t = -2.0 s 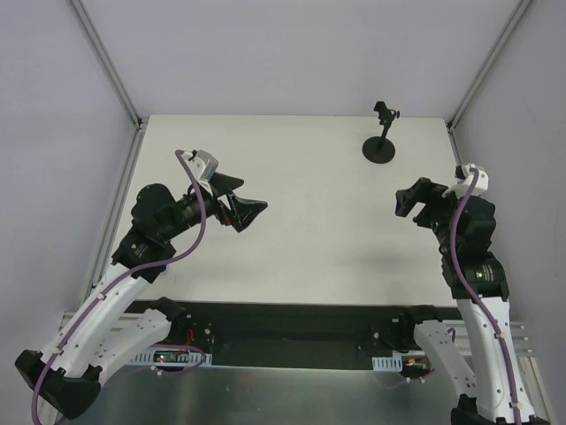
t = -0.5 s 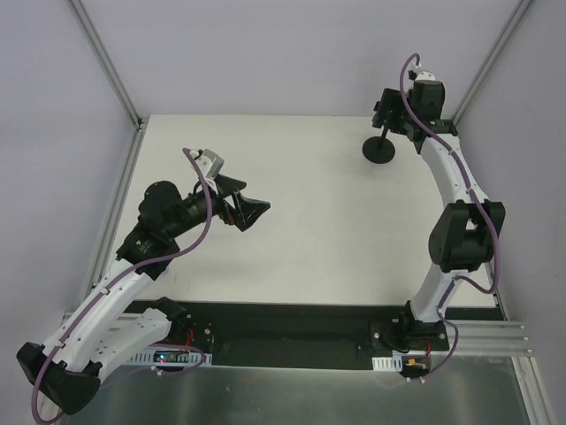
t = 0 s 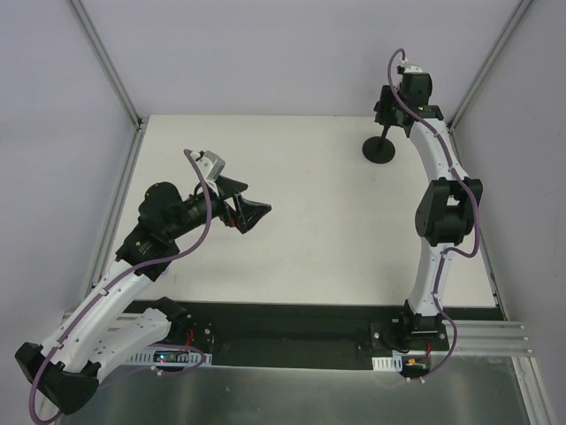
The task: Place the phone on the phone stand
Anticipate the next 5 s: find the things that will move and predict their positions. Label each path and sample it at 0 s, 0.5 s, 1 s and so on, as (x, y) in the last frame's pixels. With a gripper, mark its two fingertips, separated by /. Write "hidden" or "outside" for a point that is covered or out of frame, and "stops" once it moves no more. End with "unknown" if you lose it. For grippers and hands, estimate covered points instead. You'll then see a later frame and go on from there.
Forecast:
black phone stand: (380, 136) (380, 136) (370, 148) (344, 162) (330, 174) (326, 179) stops
black phone with lilac case: (157, 250) (157, 250) (157, 250) (157, 250) (157, 250) (157, 250) (157, 250) (157, 250) (157, 250) (168, 256) (175, 260)
robot's left gripper: (248, 184)/(270, 204) (249, 185)/(272, 205) (251, 185)/(273, 204) (253, 186)/(275, 205) (253, 188)/(276, 205) (250, 188)/(275, 202) (185, 199)/(215, 189) (131, 233)/(152, 208) (138, 244)/(156, 220) (157, 242)/(172, 217) (163, 251)/(188, 233)
robot's right gripper: (379, 116)/(394, 118) (383, 122)/(389, 122) (372, 136)/(378, 135) (345, 149)/(350, 147) (334, 165)/(338, 161) (332, 179)/(354, 167) (327, 215)/(351, 208) (324, 212)/(347, 203) stops

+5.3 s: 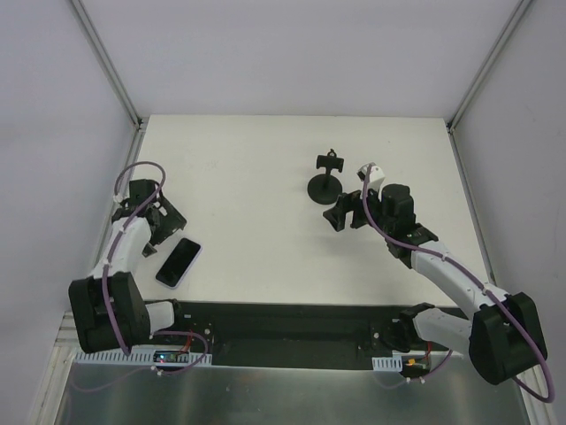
black phone with lilac case: (179, 262) (179, 262) (183, 256) (189, 250) (191, 247) (191, 247) (193, 248) (200, 248) (205, 249) (206, 249) (211, 248)
robot's left gripper: (155, 248)/(180, 228) (157, 277)/(171, 248) (180, 280)/(195, 252) (194, 241)/(217, 220) (176, 237)/(207, 233) (178, 242)/(208, 242) (183, 244)/(209, 242) (193, 245)/(215, 243) (197, 245)/(226, 244) (198, 245)/(222, 245) (202, 244)/(223, 244)

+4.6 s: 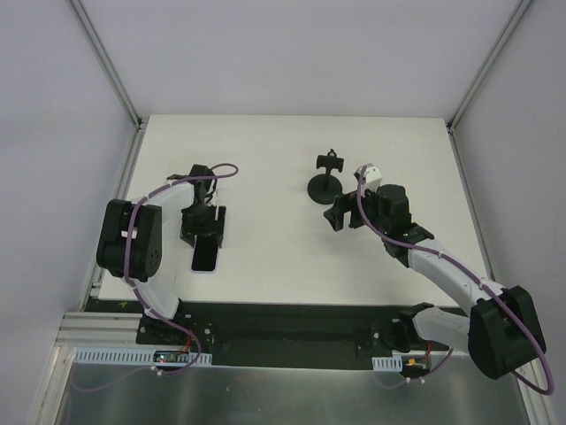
black phone with lilac case: (206, 249) (212, 248) (224, 229) (249, 213) (257, 214) (260, 214) (277, 215) (313, 217) (343, 212) (324, 228) (319, 228)
robot's left gripper: (199, 245)/(221, 245) (205, 243)/(226, 243) (216, 224)/(237, 221) (247, 211)/(266, 207) (251, 210)/(270, 207) (253, 212)/(270, 209) (260, 209)/(275, 207) (274, 198)/(283, 208) (309, 200)/(311, 213) (314, 214)/(315, 225) (315, 216)/(315, 218)
robot's right gripper: (325, 212)/(349, 203) (327, 211)/(352, 203) (314, 214)/(340, 205) (273, 231)/(297, 220) (272, 224)/(291, 216) (255, 227)/(275, 216) (264, 220)/(265, 219) (319, 219)/(320, 218) (339, 220)/(340, 219) (317, 239)/(318, 237) (314, 238)/(314, 237)

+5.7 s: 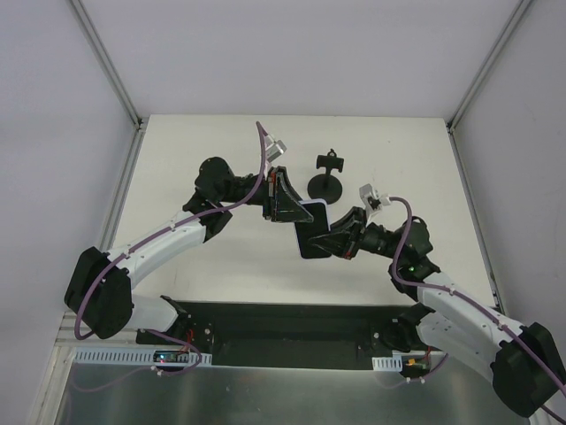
black phone stand: (326, 179) (326, 179) (326, 179) (326, 179) (326, 179) (326, 179) (325, 180) (315, 190) (304, 202) (293, 214) (293, 215)
black phone with lilac case: (312, 229) (311, 228) (299, 221) (264, 205) (257, 205) (259, 207) (261, 209) (270, 206) (280, 200) (290, 195) (300, 192)
robot's left gripper: (315, 215)/(314, 218) (314, 214)/(314, 215) (300, 204)/(301, 206) (263, 190)/(265, 191) (257, 191)/(259, 192) (259, 192)/(261, 193) (262, 194)/(264, 195) (267, 199)/(269, 201) (274, 194)/(275, 196) (291, 179)/(292, 181) (314, 173)/(315, 175)
robot's right gripper: (309, 236)/(309, 234) (307, 236)/(308, 234) (315, 226)/(332, 213) (342, 183)/(369, 182) (338, 170)/(361, 170) (337, 163)/(346, 163) (343, 166)/(344, 166) (324, 180)/(325, 180) (314, 194)/(315, 194) (322, 208)/(345, 199) (340, 198)/(364, 194)

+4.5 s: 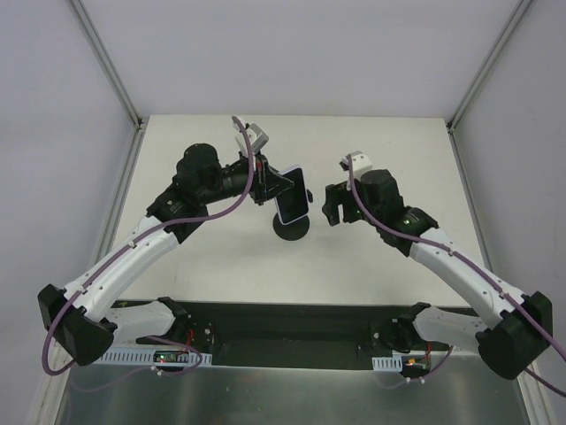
black phone with lilac case: (291, 195) (300, 192) (304, 192) (292, 195) (287, 198) (289, 193) (285, 196) (285, 200) (291, 202) (310, 206) (310, 202)
robot's left gripper: (292, 179)/(294, 180) (314, 172)/(315, 174) (303, 179)/(304, 181) (290, 182)/(291, 184) (283, 181)/(285, 183) (288, 176)/(289, 178) (285, 183)/(286, 185) (286, 187)/(287, 189) (291, 188)/(292, 190) (316, 197)/(316, 200) (313, 190)/(313, 192)
robot's right gripper: (324, 207)/(347, 198) (340, 198)/(363, 193) (333, 202)/(355, 197) (318, 195)/(336, 188) (315, 196)/(325, 190) (306, 202)/(313, 196) (305, 202)/(312, 197) (305, 196)/(310, 192) stops

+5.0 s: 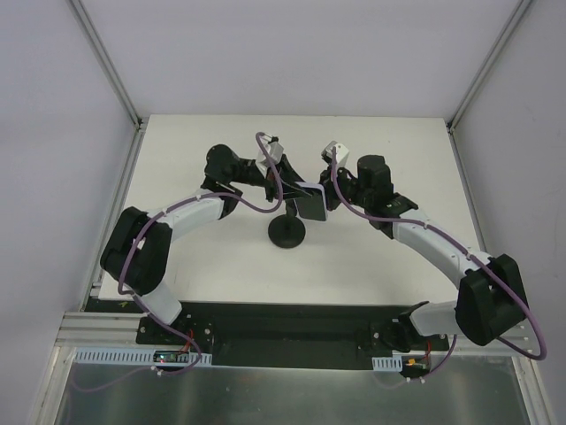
black phone stand: (289, 221) (287, 221) (285, 221) (288, 217) (293, 214) (294, 212) (273, 185) (269, 186) (276, 205) (283, 223) (287, 232)
black phone with lilac case: (310, 202) (308, 201) (302, 204) (300, 201) (299, 197) (301, 193) (281, 167) (277, 179) (280, 194) (284, 210) (286, 216)
robot's left gripper: (313, 190)/(313, 192) (310, 187)/(309, 189) (301, 191)/(301, 194) (300, 186)/(301, 188) (294, 181)/(296, 182) (301, 183)/(303, 185) (273, 157)/(275, 158) (272, 175)/(274, 177) (275, 197)/(277, 198) (281, 208)/(282, 211) (284, 206)/(285, 208)
robot's right gripper: (307, 192)/(307, 192) (305, 192)/(306, 192) (303, 193)/(303, 193) (305, 191)/(305, 191) (316, 192)/(316, 192) (324, 196)/(324, 196) (320, 195)/(320, 195) (314, 199)/(332, 187) (295, 205)/(307, 189) (292, 220)/(295, 203) (288, 223)/(291, 207)

